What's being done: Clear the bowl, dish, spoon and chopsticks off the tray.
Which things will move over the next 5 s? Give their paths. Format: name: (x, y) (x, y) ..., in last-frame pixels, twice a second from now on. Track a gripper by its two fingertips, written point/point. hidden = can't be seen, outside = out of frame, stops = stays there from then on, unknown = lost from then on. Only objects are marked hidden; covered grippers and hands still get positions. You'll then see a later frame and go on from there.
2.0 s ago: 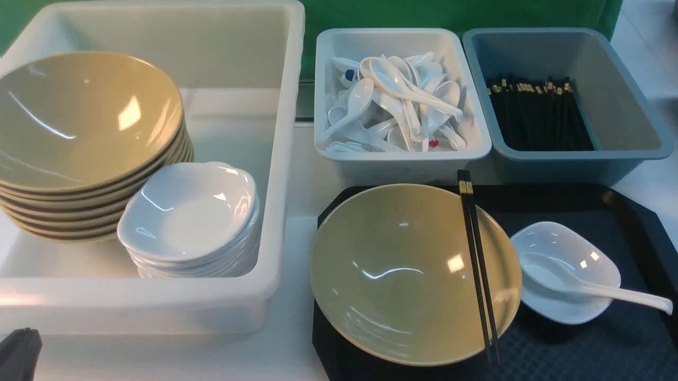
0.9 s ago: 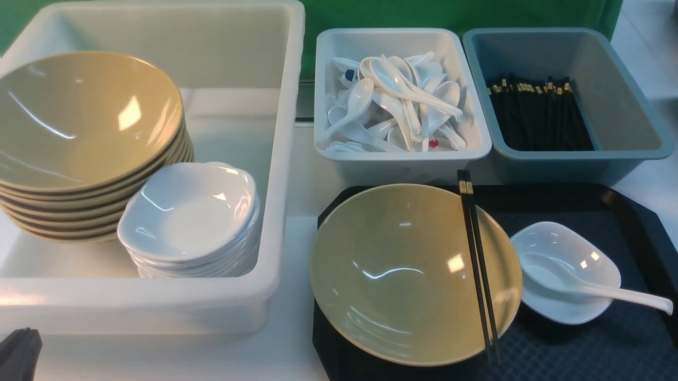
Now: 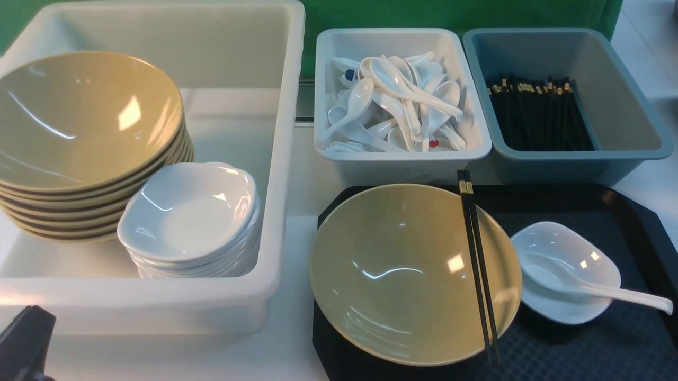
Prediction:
black chopsticks: (479, 266) (479, 266) (479, 266) (479, 266) (479, 266) (486, 259) (529, 129) (556, 72) (553, 106) (552, 116) (552, 116)
robot's left gripper: (41, 322)/(42, 322) (39, 301)/(39, 301) (71, 231)/(71, 231) (207, 272)/(208, 273) (268, 305)/(268, 306) (258, 298)/(258, 299) (269, 269)/(270, 269) (296, 225)/(296, 226) (332, 182)/(332, 183) (433, 199)/(433, 199) (436, 229)/(437, 229)
robot's right gripper: outside outside outside (583, 246)/(585, 244) (465, 248)/(509, 234) (458, 261)/(488, 252) (485, 108)/(496, 104) (546, 9)/(556, 11) (579, 48)/(628, 39) (630, 213)/(677, 194) (550, 296)/(574, 263)

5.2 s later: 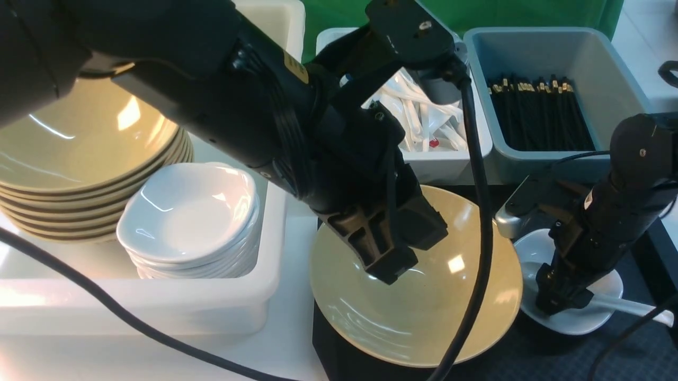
white soup spoon: (593, 296) (598, 219) (507, 75) (418, 51) (410, 65) stops
large tan bowl: (415, 274) (415, 274) (415, 274) (415, 274) (415, 274) (415, 274) (415, 275) (334, 206) (197, 91) (90, 69) (70, 117)
robot's left gripper: (434, 233)/(434, 233) (397, 234)/(398, 234) (277, 310)/(277, 310) (291, 323)/(292, 324) (342, 180)/(343, 181) (362, 191)/(384, 208) (354, 190)/(383, 208) (381, 208)/(383, 209) (191, 20)/(193, 20) outside outside
robot's right gripper: (547, 309)/(568, 278) (559, 260)/(577, 241) outside (381, 21)/(423, 11) outside (566, 209)/(568, 207) (648, 276)/(650, 273) (645, 271)/(647, 268) (562, 181)/(564, 178) (406, 190)/(407, 185) (403, 182)/(404, 176)

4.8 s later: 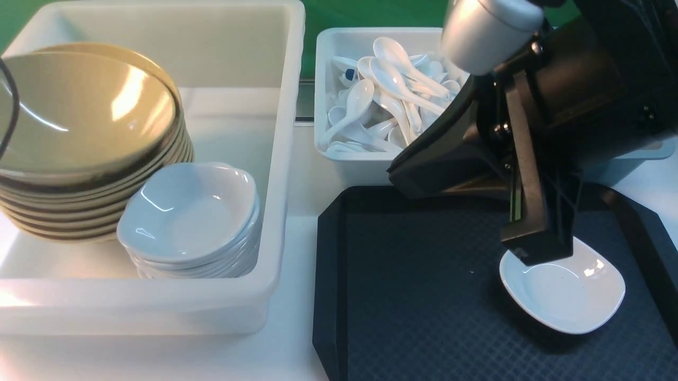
small white dish: (563, 280) (563, 280) (563, 280) (561, 280) (569, 285) (449, 175) (221, 174) (177, 190) (186, 205) stops
robot's left gripper: outside outside (216, 103)/(273, 113) (486, 243)/(532, 270) (516, 275)/(540, 288) (432, 136)/(433, 137) (131, 163)/(133, 163) (127, 205)/(155, 205) (56, 155)/(115, 161) (37, 273)/(38, 273) (39, 299)/(39, 299)
robot's right gripper: (403, 182)/(404, 177) (411, 188)/(412, 182) (545, 161)/(549, 156) outside outside (643, 312)/(647, 305) (506, 240)/(510, 233) (498, 249)/(502, 242) (498, 245)/(502, 237) (538, 188)/(545, 178) (580, 181)/(589, 171)

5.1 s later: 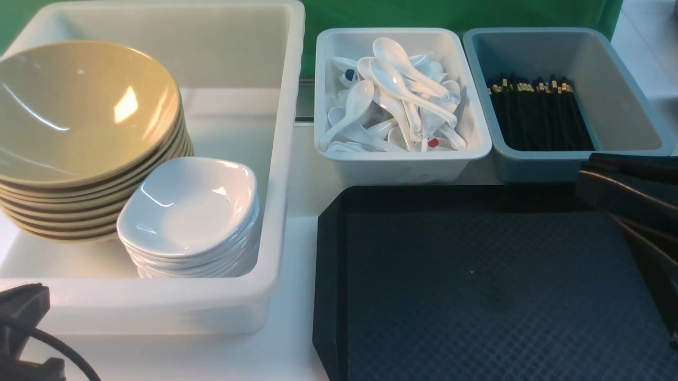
robot's left gripper: (39, 299)/(39, 299) (38, 299)/(39, 299) (39, 299)/(39, 299) (39, 299)/(39, 299) (39, 299)/(39, 299) (34, 322)/(34, 322) (17, 333)/(17, 333) (30, 343)/(30, 343) (38, 343)/(38, 343) stops
robot's right gripper: (580, 181)/(589, 171) (586, 180)/(594, 170) outside outside stops

